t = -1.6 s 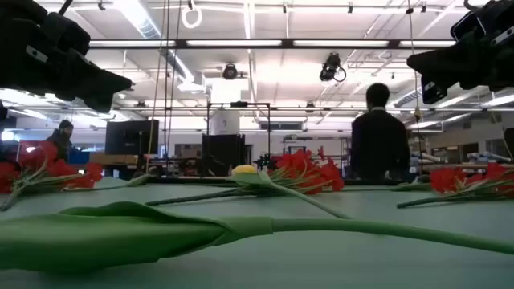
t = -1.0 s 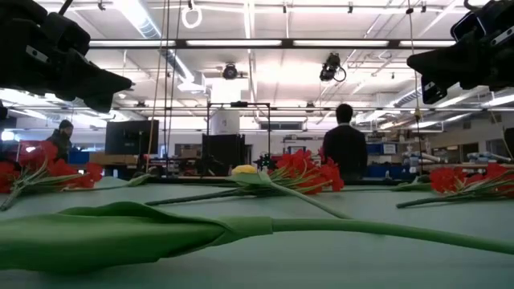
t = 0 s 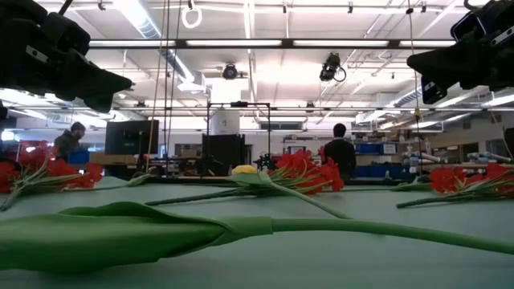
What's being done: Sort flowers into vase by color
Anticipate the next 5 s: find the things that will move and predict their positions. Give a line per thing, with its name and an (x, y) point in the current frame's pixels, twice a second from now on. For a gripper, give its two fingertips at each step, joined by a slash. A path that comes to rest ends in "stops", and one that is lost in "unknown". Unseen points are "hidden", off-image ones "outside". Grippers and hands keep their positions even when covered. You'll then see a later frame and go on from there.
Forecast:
robot's left gripper: (127, 83)/(127, 83) (127, 83)/(127, 83) (134, 86)/(134, 86) (137, 87)/(137, 87) (137, 84)/(137, 84) (137, 42)/(137, 42) (143, 73)/(143, 72) (145, 91)/(145, 91) (145, 88)/(145, 87) (144, 95)/(144, 94) (141, 104)/(141, 104)
robot's right gripper: (407, 62)/(405, 64) (407, 62)/(405, 64) (407, 62)/(405, 64) (406, 60)/(405, 62) (406, 24)/(404, 26) (396, 52)/(396, 54) (389, 70)/(389, 72) (346, 76)/(346, 77) (318, 71)/(326, 83) (465, 147)/(500, 147) (460, 187)/(490, 187)

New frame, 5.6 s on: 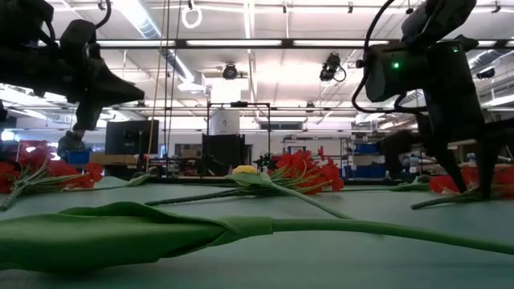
red flower bunch: (474, 185) (378, 118) (364, 39) hidden hidden hidden hidden hidden hidden hidden hidden
robot's left gripper: (143, 95)/(143, 93) (145, 87)/(144, 76) (159, 32)/(157, 22) (172, 13)/(171, 3) stops
robot's right gripper: (475, 206)/(493, 205) (381, 136)/(382, 137) outside outside outside outside outside outside outside outside outside

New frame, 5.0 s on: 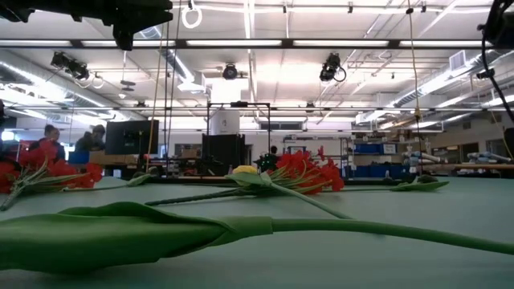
red flower bunch: (299, 170) (299, 170) (299, 170) (299, 170) (299, 170) (299, 170) (299, 170) (300, 171) (308, 158) (310, 107) (304, 44)
robot's right gripper: outside outside (314, 25)/(321, 42) (270, 130)/(275, 143) (258, 153)/(260, 163) (268, 136)/(277, 144) (269, 153)/(273, 152) (293, 189)/(291, 186) (298, 173)/(298, 173) (288, 100)/(290, 103) (286, 27)/(288, 29)

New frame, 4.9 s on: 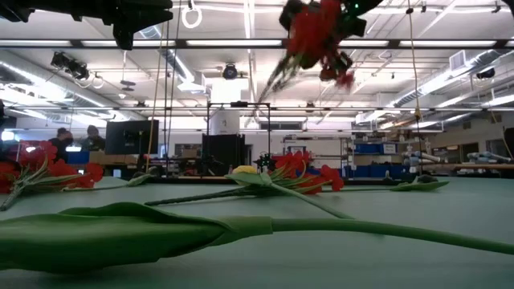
red flower bunch: (307, 50) (293, 22) (271, 14) (269, 13) (269, 13) (271, 16) (261, 39) (218, 19) hidden (224, 16) (232, 15)
robot's left gripper: (172, 14)/(171, 4) (172, 14)/(171, 4) (172, 15)/(172, 2) (196, 38)/(196, 32) (236, 47)/(235, 47) (238, 53)/(238, 54) (220, 85)/(220, 85) (208, 45)/(208, 45) outside outside (238, 4)/(238, 4)
robot's right gripper: (285, 47)/(287, 48) outside outside outside outside outside outside outside outside outside outside

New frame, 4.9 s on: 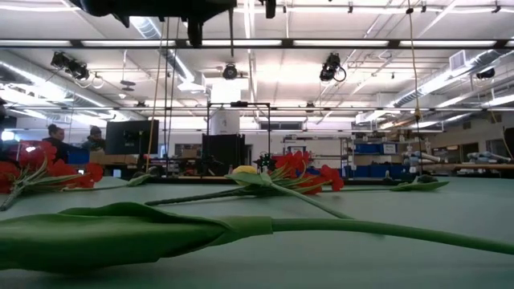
red flower bunch: (231, 16) (234, 10) (254, 20) (301, 20) (387, 20) hidden hidden hidden hidden hidden hidden
robot's left gripper: (234, 2)/(234, 2) (238, 1)/outside outside outside stops

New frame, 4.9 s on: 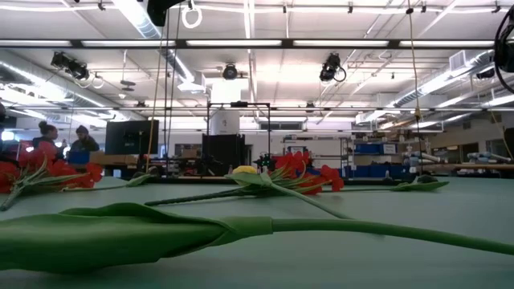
yellow tulip: (273, 186) (273, 186) (273, 186) (273, 186) (273, 186) (267, 151) (297, 86) (347, 21) hidden hidden hidden
robot's right gripper: outside outside outside (267, 88)/(284, 108) (257, 174)/(277, 188) (263, 183)/(268, 186) (274, 73)/(274, 73) (389, 6)/(389, 6) outside outside outside

